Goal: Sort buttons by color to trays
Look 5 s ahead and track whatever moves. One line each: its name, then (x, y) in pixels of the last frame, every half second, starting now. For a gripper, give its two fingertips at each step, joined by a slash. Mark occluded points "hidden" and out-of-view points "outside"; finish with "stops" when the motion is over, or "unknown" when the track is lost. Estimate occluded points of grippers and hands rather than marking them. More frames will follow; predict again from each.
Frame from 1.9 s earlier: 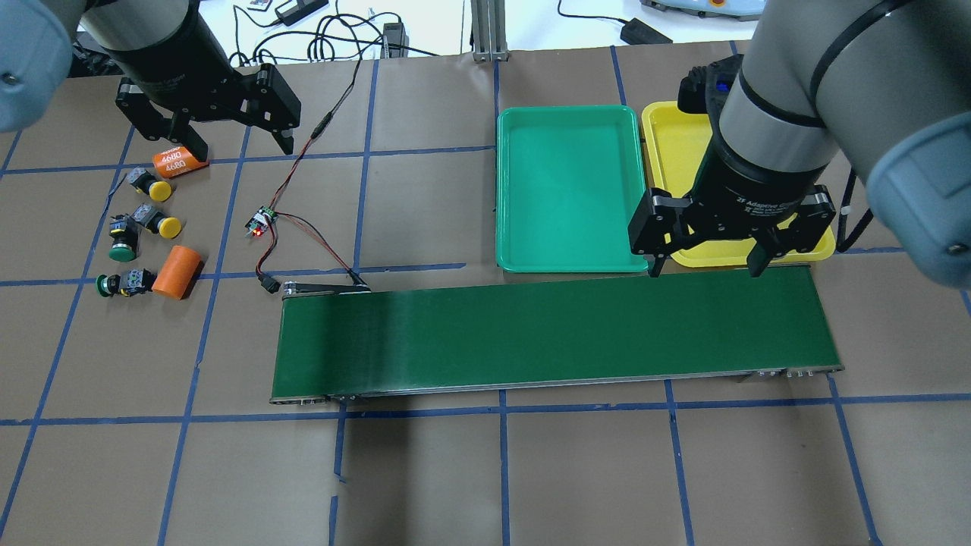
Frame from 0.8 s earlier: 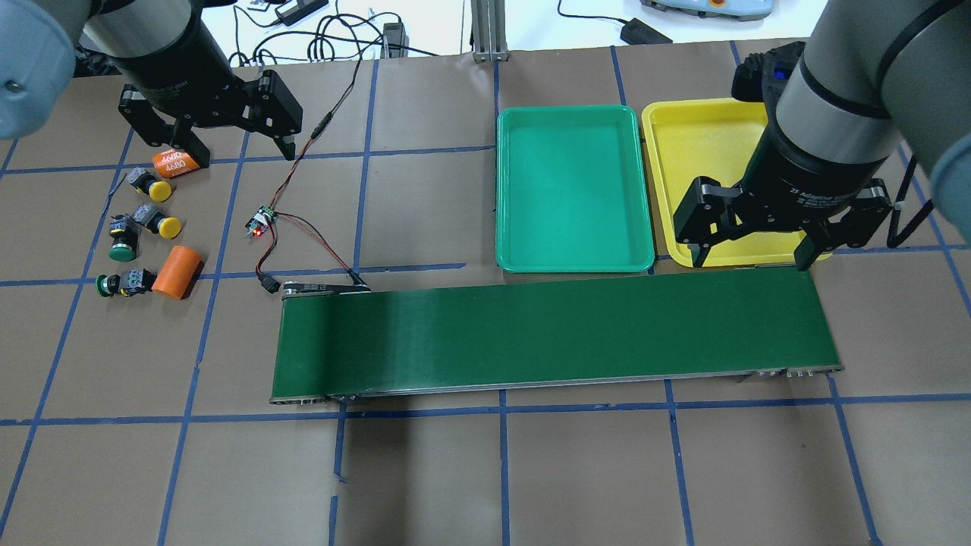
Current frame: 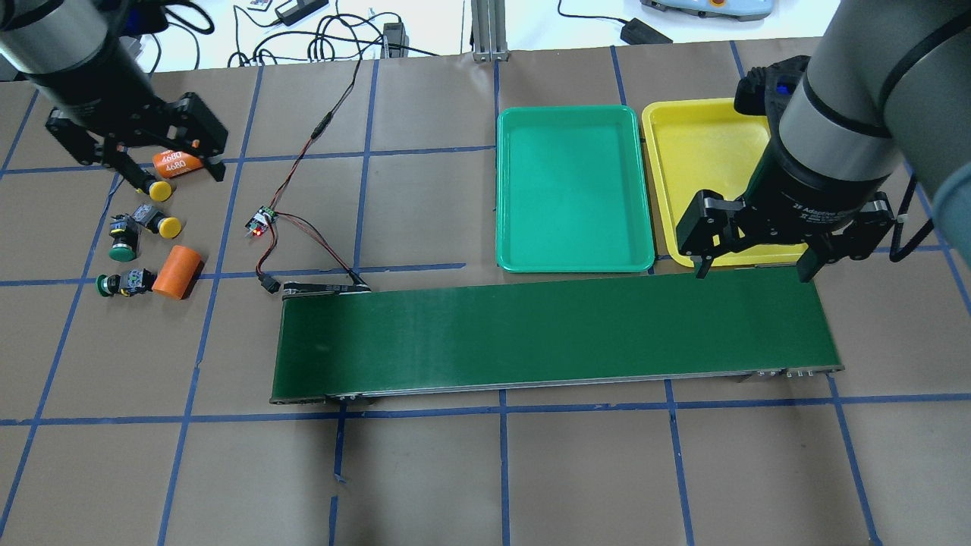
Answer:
plain orange cylinder: (177, 271) (177, 271) (177, 271) (177, 271) (183, 269) (228, 274) (279, 299) (330, 329) (344, 336) (355, 336) (364, 335)
robot's left gripper: (145, 183)/(220, 177) (121, 232)/(180, 231) (130, 250)/(176, 261) (156, 266)/(197, 277) (179, 271)/(202, 279) (223, 262)/(244, 276) (290, 310)/(302, 335) (322, 321)/(333, 348) (264, 261)/(293, 307) (147, 239)/(182, 272) (122, 258)/(141, 295)
robot's right gripper: (702, 270)/(796, 273) (704, 274)/(798, 277) (715, 283)/(810, 284) (715, 285)/(811, 286) (717, 284)/(813, 285) (718, 284)/(815, 286) (721, 287)/(818, 289) (725, 291)/(822, 293) (724, 285)/(819, 287) (726, 282)/(821, 285) (737, 277)/(832, 287)

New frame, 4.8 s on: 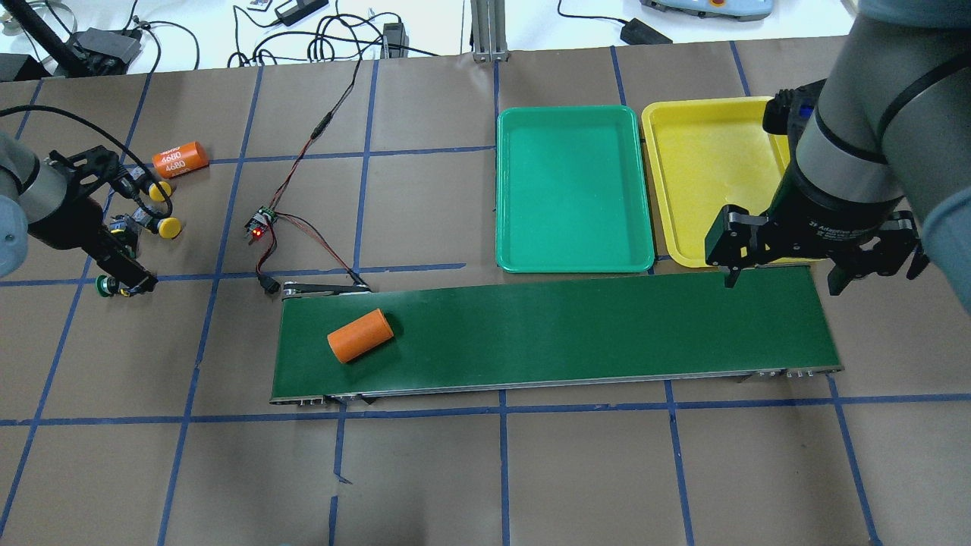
plain orange cylinder: (360, 335) (373, 335) (386, 335) (399, 335) (411, 333) (423, 332) (435, 332) (447, 331) (459, 331) (471, 331) (483, 330)
green push button: (124, 282) (124, 282) (124, 284) (133, 283) (191, 284) (284, 301) (335, 325) (349, 325) (361, 324) (372, 323) (384, 322)
robot's left gripper: (121, 253)/(147, 287) (127, 260)/(140, 300) (138, 266)/(148, 304) (142, 274)/(147, 292) (205, 266)/(213, 286) (304, 285)/(316, 306) (343, 300)/(356, 323) (267, 239)/(301, 280) (168, 149)/(204, 180) (164, 135)/(196, 160) (163, 149)/(192, 173)
robot's right gripper: (733, 278)/(828, 286) (740, 279)/(835, 291) (733, 286)/(826, 300) (697, 288)/(786, 301) (699, 291)/(788, 296) (699, 292)/(787, 297) (698, 300)/(787, 305) (697, 310)/(784, 315) (708, 314)/(796, 317) stops

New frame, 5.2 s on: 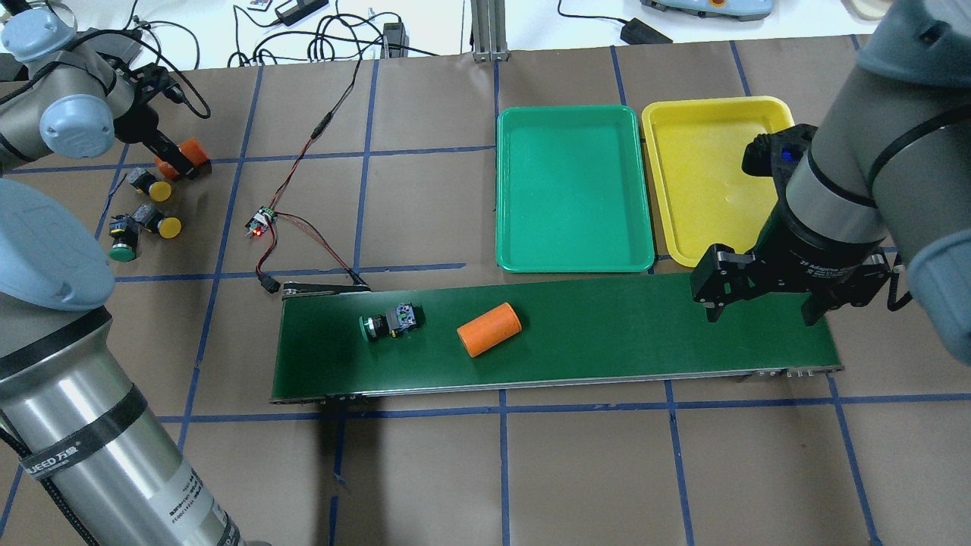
plain orange cylinder: (489, 329) (501, 328) (512, 328) (526, 326) (538, 325) (549, 324) (561, 323) (573, 322) (582, 320) (598, 320) (611, 320)
orange cylinder with white numbers: (181, 159) (192, 165) (216, 169) (258, 248) (293, 279) (329, 308) (364, 338) (379, 342) (387, 342) (403, 340) (415, 338)
green push button: (390, 322) (401, 322) (412, 321) (426, 320) (438, 320) (449, 319) (461, 319) (473, 317) (482, 317) (498, 317) (509, 317)
robot's left gripper: (166, 151)/(193, 174) (184, 163)/(199, 176) (214, 172)/(228, 183) (256, 246)/(266, 264) (326, 304)/(337, 328) (340, 318)/(355, 347) (273, 266)/(303, 309) (145, 180)/(176, 211) (115, 157)/(155, 171) (123, 164)/(166, 165) (122, 169)/(166, 166)
robot's right gripper: (713, 313)/(801, 317) (714, 311)/(802, 316) (713, 299)/(801, 307) (709, 275)/(795, 284) (708, 275)/(794, 284) (696, 268)/(780, 276) (687, 259)/(768, 263) (685, 261)/(766, 267) (685, 265)/(765, 271) (685, 270)/(764, 275) (694, 268)/(774, 272)

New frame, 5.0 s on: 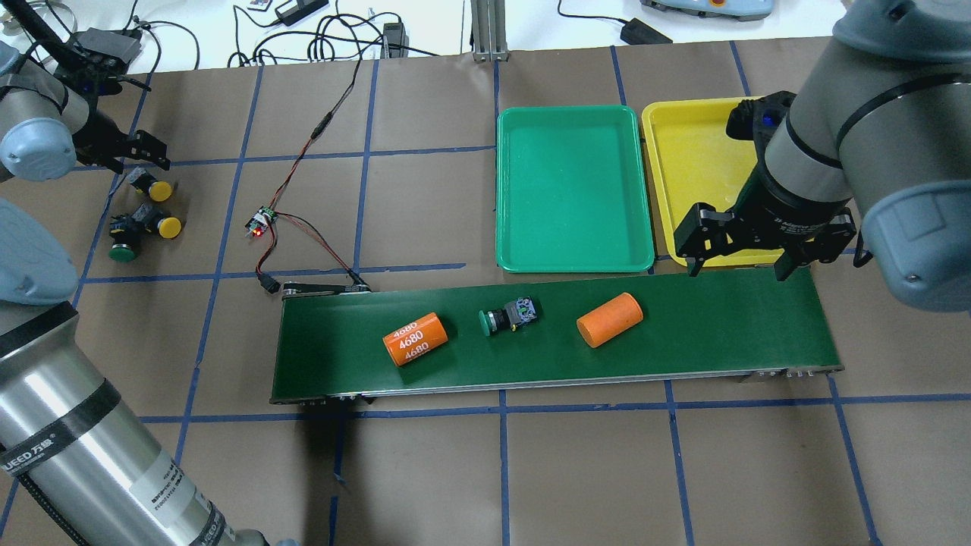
plain orange cylinder: (610, 320) (621, 319) (632, 318) (643, 317) (655, 316) (667, 315) (679, 315) (690, 314) (701, 314) (710, 314) (720, 313)
orange cylinder with white numbers: (414, 338) (427, 338) (438, 337) (449, 336) (460, 336) (471, 335) (483, 334) (494, 333) (503, 331) (511, 327) (520, 326)
green push button: (508, 317) (519, 316) (532, 314) (541, 314) (552, 313) (564, 312) (576, 311) (587, 311) (596, 311) (606, 311) (615, 310)
yellow push button: (149, 185) (149, 185) (156, 185) (169, 186) (201, 179) (261, 208) (334, 278) (361, 320) (379, 332) (387, 332) (397, 331)
robot's left gripper: (122, 168)/(166, 165) (127, 180)/(169, 175) (141, 190)/(178, 184) (155, 182)/(177, 178) (180, 172)/(202, 167) (246, 209)/(271, 200) (322, 275)/(351, 271) (342, 314)/(372, 310) (317, 284)/(374, 273) (198, 219)/(254, 206) (111, 193)/(159, 187)
robot's right gripper: (693, 268)/(773, 273) (699, 265)/(778, 268) (700, 263)/(780, 267) (699, 258)/(779, 264) (701, 222)/(781, 243) (699, 215)/(770, 255) (693, 219)/(756, 262) (670, 210)/(719, 258) (628, 224)/(670, 271) (613, 250)/(651, 295) (611, 261)/(646, 306)

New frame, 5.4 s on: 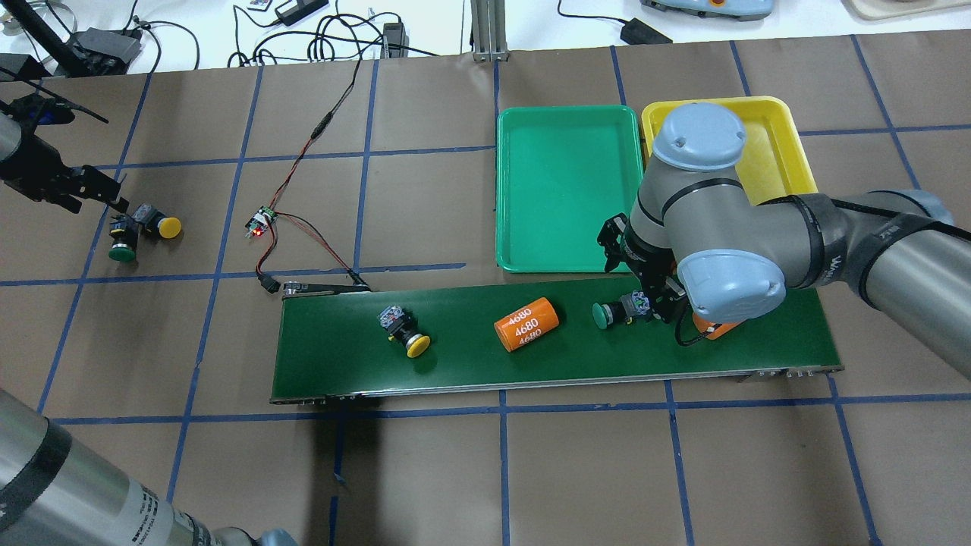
plain orange cylinder: (727, 312) (738, 311) (750, 310) (762, 309) (776, 307) (788, 306) (798, 304) (810, 303) (823, 300) (838, 290) (853, 280)
orange cylinder with white numbers: (526, 325) (538, 323) (550, 322) (561, 321) (573, 320) (585, 319) (597, 317) (608, 317) (619, 317) (631, 316) (643, 315)
green push button: (622, 309) (634, 309) (645, 308) (655, 296) (660, 246) (645, 191) (628, 185) (618, 190) stops
yellow push button: (404, 331) (415, 330) (427, 330) (439, 329) (451, 328) (463, 327) (474, 326) (485, 325) (497, 324) (509, 324) (521, 323)
green push button: (123, 238) (120, 234) (116, 229) (139, 232) (244, 259) (332, 300) (362, 321) (376, 323) (389, 321) (400, 321) (412, 320)
robot's left gripper: (81, 214)/(124, 214) (99, 229)/(138, 231) (119, 236)/(141, 237) (111, 221)/(127, 222) (219, 238)/(238, 237) (330, 301)/(350, 300) (356, 326)/(379, 325) (315, 288)/(372, 283) (175, 200)/(228, 194) (124, 195)/(171, 185) (138, 215)/(182, 203)
robot's right gripper: (615, 270)/(651, 315) (620, 266)/(657, 311) (631, 283)/(668, 327) (647, 300)/(672, 328) (654, 259)/(673, 279) (639, 186)/(658, 202) (623, 170)/(641, 185) (619, 152)/(659, 185) (649, 144)/(700, 181) (662, 157)/(718, 197) (660, 162)/(716, 202)

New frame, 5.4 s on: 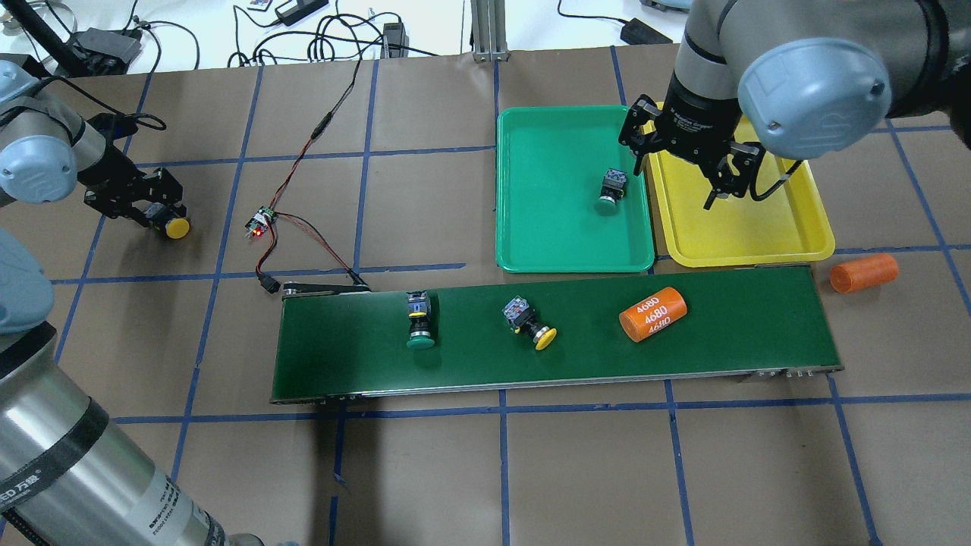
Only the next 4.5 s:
orange cylinder with white numbers: (652, 314) (664, 312) (674, 312) (686, 312) (701, 311) (714, 309) (725, 309) (736, 308) (747, 307) (758, 307)
yellow push button: (529, 323) (541, 322) (551, 322) (563, 321) (578, 320) (589, 318) (600, 318) (611, 317) (622, 317) (633, 317)
green push button: (420, 320) (430, 318) (440, 318) (452, 316) (466, 315) (477, 315) (488, 315) (499, 314) (510, 313) (521, 313)
yellow push button: (167, 220) (167, 215) (206, 219) (286, 258) (368, 313) (368, 324) (379, 323) (390, 322) (400, 322) (410, 322)
robot's left gripper: (147, 222)/(184, 212) (155, 217)/(175, 212) (216, 217)/(240, 213) (321, 288)/(346, 287) (356, 308)/(380, 309) (348, 315)/(379, 317) (316, 261)/(378, 260) (277, 183)/(346, 182) (208, 166)/(281, 161) (219, 163)/(293, 158)
robot's right gripper: (642, 172)/(707, 203) (632, 185)/(703, 196) (626, 199)/(696, 198) (612, 210)/(678, 206) (611, 212)/(677, 207) (611, 213)/(677, 208) (611, 226)/(676, 221) (604, 264)/(665, 259) (597, 283)/(654, 271) (596, 318)/(650, 306)

